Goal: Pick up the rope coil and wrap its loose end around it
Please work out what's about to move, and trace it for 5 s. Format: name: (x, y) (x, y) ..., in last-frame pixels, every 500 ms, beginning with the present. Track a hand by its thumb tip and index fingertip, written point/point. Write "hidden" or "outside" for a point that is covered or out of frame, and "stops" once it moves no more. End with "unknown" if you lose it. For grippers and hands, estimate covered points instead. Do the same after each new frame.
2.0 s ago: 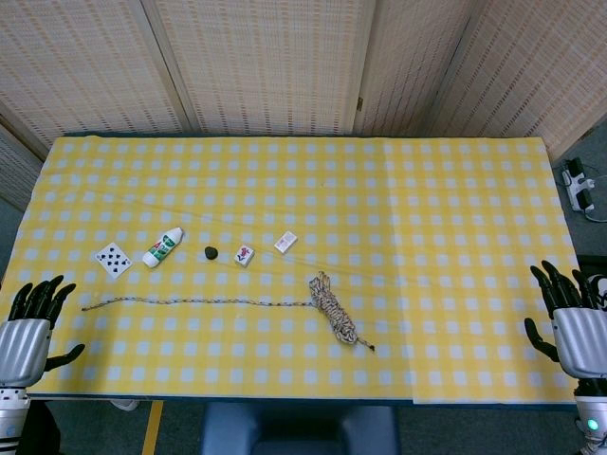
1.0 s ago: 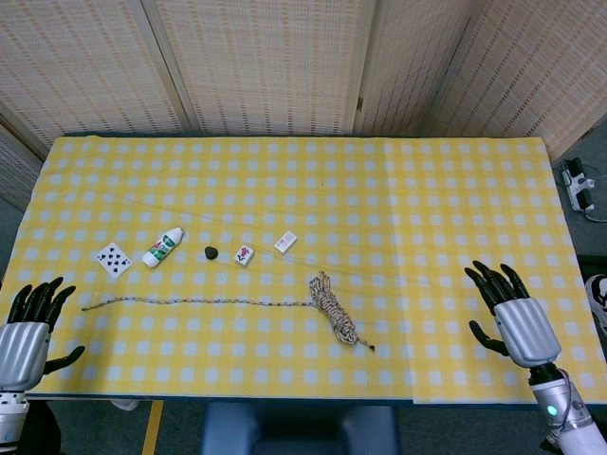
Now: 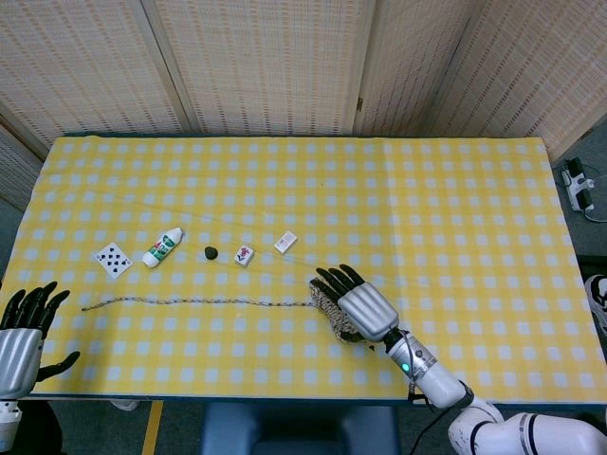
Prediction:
speckled rope coil: (331, 309) (335, 304) (339, 294) (340, 290) (341, 291) (341, 292) (343, 288) (351, 280) (359, 275) stops
left robot hand: (80, 353)/(69, 291) (81, 354)/(71, 292) (83, 354)/(73, 293) (84, 354)/(75, 292) (84, 355)/(75, 294) (85, 353)/(76, 292) (101, 340)/(97, 283) (134, 317)/(135, 276) (156, 303)/(156, 287) (158, 301)/(159, 291) (157, 300)/(157, 293)
right robot hand: (341, 335)/(312, 282) (338, 325)/(308, 275) (356, 309)/(331, 257) (359, 306)/(337, 259) (351, 302)/(340, 277) (350, 300)/(343, 283) (351, 296)/(345, 280) (360, 287)/(354, 272) (368, 283)/(363, 267) stops

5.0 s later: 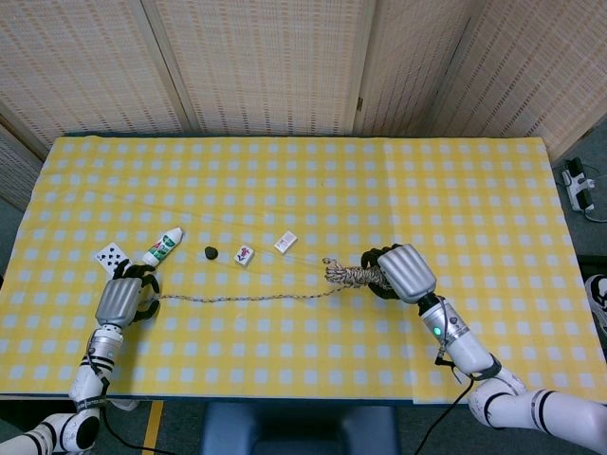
speckled rope coil: (359, 275) (359, 274) (359, 274) (358, 277) (347, 290) (313, 329) (272, 332) (269, 297) (296, 251) (325, 234) (339, 237)
left robot hand: (157, 300)/(157, 293) (156, 300)/(156, 294) (156, 298)/(156, 294) (156, 296)/(156, 292) (162, 282)/(165, 278) (184, 256)/(188, 252) (244, 261)/(249, 258) (251, 300)/(258, 299) (222, 314)/(228, 312) (193, 304)/(198, 301) (178, 285)/(183, 282)
right robot hand: (369, 283)/(364, 268) (368, 282)/(363, 267) (368, 282)/(363, 267) (368, 284)/(363, 269) (355, 298)/(350, 282) (323, 336)/(315, 318) (283, 341)/(278, 321) (268, 308)/(270, 286) (299, 271)/(309, 248) (326, 254)/(338, 232) (341, 258)/(350, 234)

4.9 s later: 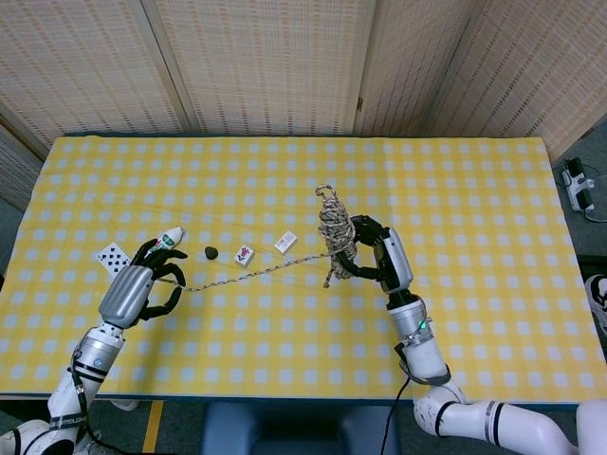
speckled rope coil: (338, 234) (342, 249) (297, 297) (269, 326) (264, 332) (278, 287) (310, 246) (317, 250) (314, 265) (285, 317) (269, 340)
left robot hand: (179, 288)/(184, 285) (175, 274)/(180, 271) (196, 262)/(200, 259) (237, 263)/(242, 260) (274, 285)/(280, 283) (274, 311)/(280, 308) (252, 314)/(258, 312) (230, 296)/(236, 294) (225, 291)/(231, 289) (232, 286)/(237, 284) (243, 283)/(248, 282)
right robot hand: (340, 255)/(349, 231) (346, 271)/(355, 244) (309, 314)/(305, 287) (284, 339)/(279, 318) (270, 342)/(267, 320) (283, 301)/(287, 276) (310, 262)/(320, 243) (319, 267)/(328, 243) (321, 284)/(324, 257) (298, 331)/(293, 306) (285, 351)/(277, 329)

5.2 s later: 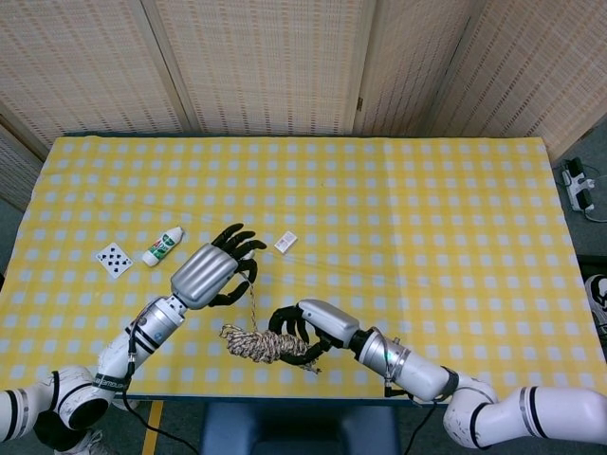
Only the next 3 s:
speckled rope coil: (265, 346) (264, 337) (271, 313) (278, 289) (285, 273) (292, 266) (315, 258)
left robot hand: (248, 282)/(252, 281) (260, 284)/(265, 282) (265, 297)/(271, 293) (266, 300)/(272, 297) (265, 300)/(271, 298) (260, 304)/(266, 298) (226, 297)/(232, 282)
right robot hand: (281, 355)/(273, 335) (274, 347)/(271, 327) (275, 323)/(276, 301) (279, 301)/(284, 279) (287, 287)/(291, 263) (296, 279)/(301, 255) (322, 271)/(327, 249)

